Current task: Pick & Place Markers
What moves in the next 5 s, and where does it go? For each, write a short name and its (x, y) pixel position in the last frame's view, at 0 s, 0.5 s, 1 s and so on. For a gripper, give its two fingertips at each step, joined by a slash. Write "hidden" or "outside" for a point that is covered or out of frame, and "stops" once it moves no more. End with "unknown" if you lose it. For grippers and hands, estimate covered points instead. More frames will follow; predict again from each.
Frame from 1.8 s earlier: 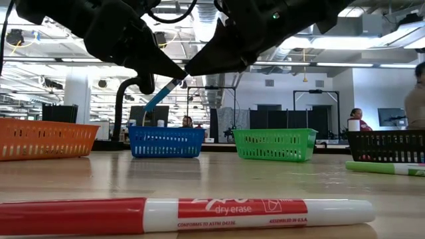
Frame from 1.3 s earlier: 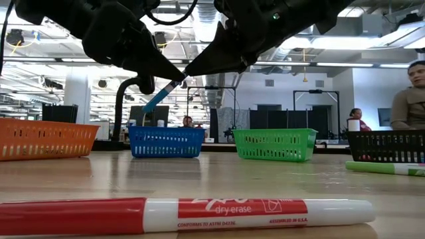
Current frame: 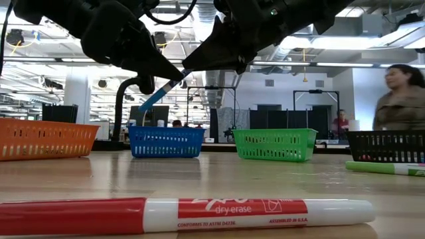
blue dry erase marker: (165, 90) (167, 95) (211, 95) (268, 118) (273, 138) (272, 145) hidden hidden hidden hidden hidden
robot's left gripper: (183, 77)/(182, 77) (183, 76)/(183, 77) (183, 76)/(183, 77) (183, 77)/(182, 77) (184, 75)/(184, 75) (185, 74)/(185, 73) (186, 73)/(186, 72) (186, 73)/(186, 72) (186, 72)/(186, 71) (186, 72)/(186, 71) (189, 67)/(190, 64)
robot's right gripper: (185, 66)/(186, 67) (187, 70)/(188, 71) (221, 76)/(221, 76) (282, 92)/(283, 92) (279, 122)/(281, 120) (277, 122)/(283, 118) (277, 122)/(283, 118) (273, 104)/(278, 109) (308, 77)/(304, 91) (348, 76)/(335, 95) (370, 148)/(367, 146)

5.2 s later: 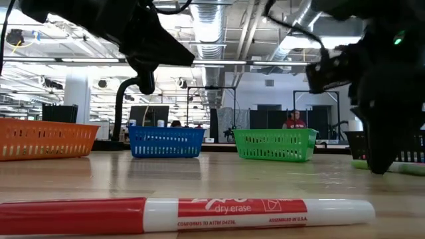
green dry erase marker: (398, 168) (406, 167) (407, 167) (389, 160) (372, 153) (292, 117) (275, 119) hidden hidden hidden hidden
robot's left gripper: (191, 63)/(192, 60) (193, 58)/(194, 54) (194, 56)/(195, 52) (194, 55)/(196, 51) (192, 45)/(194, 41) outside (181, 10)/(183, 2) (179, 17)/(181, 9) (177, 13)/outside outside (146, 45)/(119, 19)
robot's right gripper: (373, 173)/(371, 169) (379, 159)/(379, 156) (391, 158)/(397, 155) (391, 179)/(399, 175) (360, 162)/(362, 161) (261, 101)/(263, 101) (264, 117)/(266, 116) (272, 128)/(276, 126) (265, 103)/(270, 100) (293, 43)/(290, 44) outside

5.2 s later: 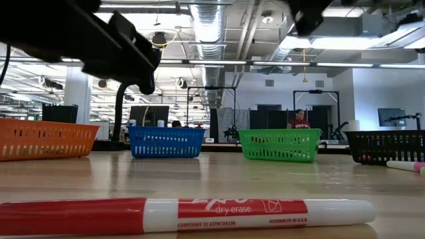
red dry erase marker: (184, 214) (184, 214) (182, 212) (177, 209) (181, 202) (183, 143) (248, 122) (286, 116) (284, 125) hidden hidden
robot's left gripper: (146, 68)/(115, 53) (164, 78)/(146, 66) (178, 3)/outside outside (161, 14)/outside (162, 13)/outside (163, 13)/outside (170, 19)/(167, 7) (173, 32)/(171, 21) (173, 24)/(171, 11) outside
robot's right gripper: outside (254, 26)/(229, 53) (246, 193)/(230, 181) (253, 217)/(240, 203) outside/(232, 229) (200, 159)/(201, 157) (262, 62)/(263, 61) (289, 120)/(291, 118) (284, 128)/(287, 126) (282, 123)/(288, 121) (301, 59)/(304, 58)

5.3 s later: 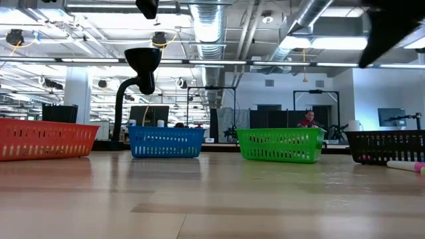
pink and white marker: (413, 166) (413, 166) (413, 166) (413, 166) (412, 166) (396, 156) (367, 128) hidden hidden hidden hidden
robot's right gripper: (357, 67)/(360, 64) (404, 117)/(411, 117) (393, 127)/(405, 129) (397, 158)/(410, 156) (410, 177)/(424, 174) (396, 171)/(397, 171) (363, 103)/(365, 102) (400, 129)/(404, 126) (394, 129)/(403, 118) (323, 29)/(330, 28) (372, 71)/(375, 75)

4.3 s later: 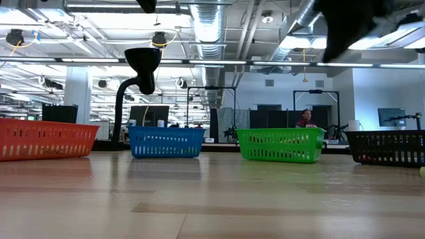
yellow highlighter: (423, 171) (423, 171) (423, 171) (423, 171) (408, 157) (339, 88) (270, 18) (235, 6) (228, 8) (230, 8) (224, 9)
robot's left gripper: outside outside outside outside (157, 7)/outside (157, 7)/outside (155, 2)/outside (188, 9)/(187, 0) (216, 3)/outside (222, 5)/outside (222, 5)/outside
robot's right gripper: (328, 70)/(336, 66) (366, 51)/(367, 52) (424, 72)/outside outside outside (415, 183)/(415, 182) (237, 4)/(239, 8) outside outside outside outside

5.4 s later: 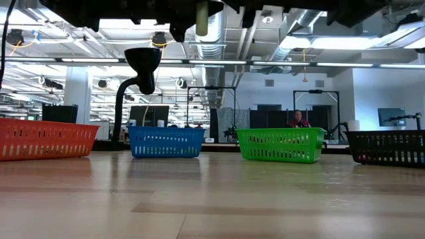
yellow highlighter: (202, 13) (212, 8) (211, 11) (196, 19) (122, 58) (56, 116) hidden hidden hidden hidden hidden
robot's left gripper: (222, 5)/outside (222, 8)/outside (222, 5)/outside (221, 7)/(221, 2) (123, 68)/(124, 65) (45, 132)/(48, 131) (35, 136)/(40, 134) (122, 61)/(122, 52) (149, 27)/(148, 19) (152, 21)/(151, 12) (152, 21)/(151, 11)
robot's right gripper: outside outside outside outside (224, 5)/(226, 19) (223, 7)/(225, 20) (222, 7)/(224, 20) outside/(241, 8) outside/(408, 86) outside outside

